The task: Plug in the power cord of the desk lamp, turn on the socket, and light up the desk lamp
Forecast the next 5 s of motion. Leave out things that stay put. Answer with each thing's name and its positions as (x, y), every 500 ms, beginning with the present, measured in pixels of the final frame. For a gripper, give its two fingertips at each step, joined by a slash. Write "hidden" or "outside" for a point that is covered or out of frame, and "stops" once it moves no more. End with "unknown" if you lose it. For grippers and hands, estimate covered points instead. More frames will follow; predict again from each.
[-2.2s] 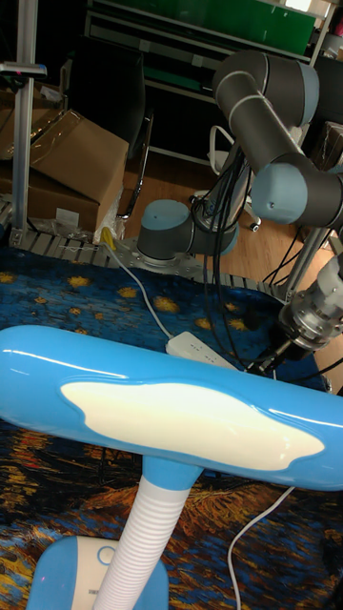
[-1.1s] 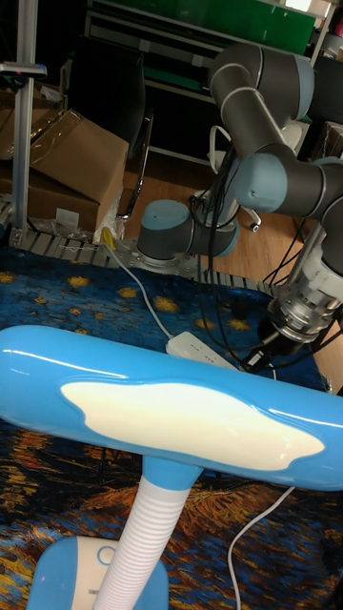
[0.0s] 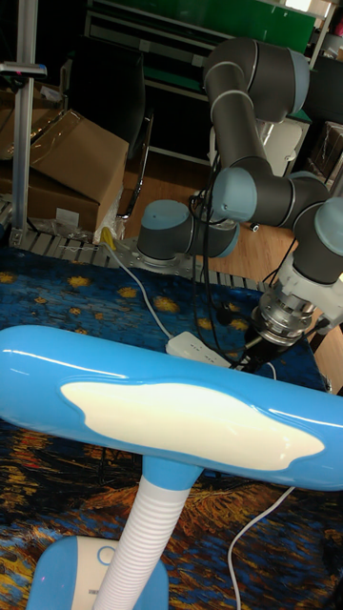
black two-finger gripper: (234, 389)/(238, 392) (232, 388)/(236, 392) (230, 388)/(235, 392) (230, 389)/(234, 392) (230, 390)/(234, 393) (230, 392)/(235, 395) (231, 394)/(235, 397) (232, 395)/(236, 398) (234, 390)/(238, 393) (232, 392)/(236, 396) (229, 394)/(234, 398)

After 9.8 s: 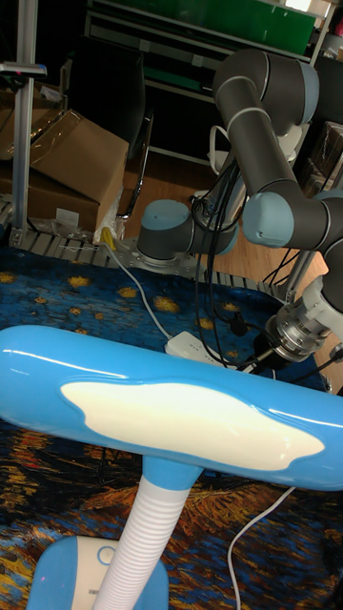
black two-finger gripper: (227, 398)/(232, 401) (227, 399)/(232, 402) (228, 400)/(232, 403) (232, 397)/(236, 400) (236, 398)/(241, 401) (241, 412)/(246, 414) (247, 425)/(252, 428) (250, 436)/(255, 438) (236, 451)/(242, 453) (212, 469)/(217, 471) (185, 488)/(191, 491)

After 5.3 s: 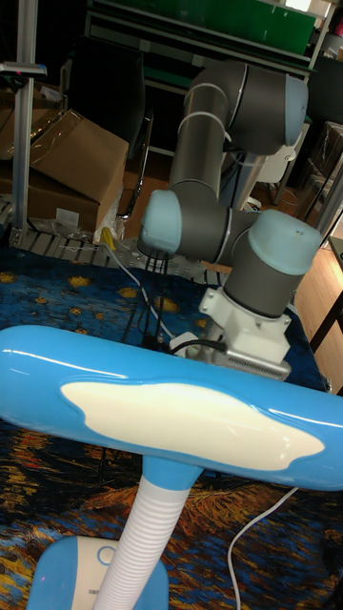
black two-finger gripper: (169, 500)/(175, 502) (159, 512)/(164, 514) (150, 524)/(156, 526) (144, 536)/(150, 538) (139, 545)/(145, 547) (132, 559)/(137, 561) (124, 572)/(130, 575) (112, 566)/(118, 568) (103, 561)/(108, 562) stops

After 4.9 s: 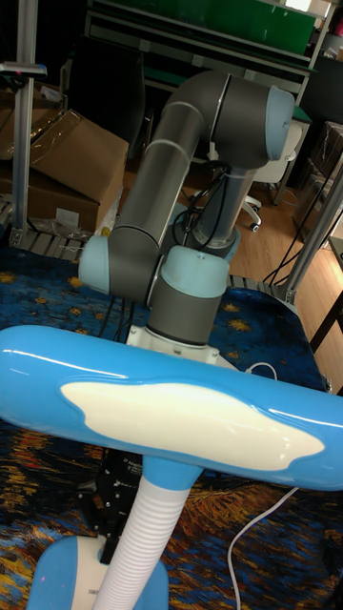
black two-finger gripper: (101, 562)/(107, 564) (102, 558)/(107, 559) (102, 552)/(108, 553) (106, 526)/(112, 528) (111, 496)/(117, 498) (117, 466)/(122, 467) (122, 436)/(127, 437) (127, 406)/(133, 407) (131, 382)/(137, 383) (133, 366)/(138, 367) (135, 351)/(140, 352)

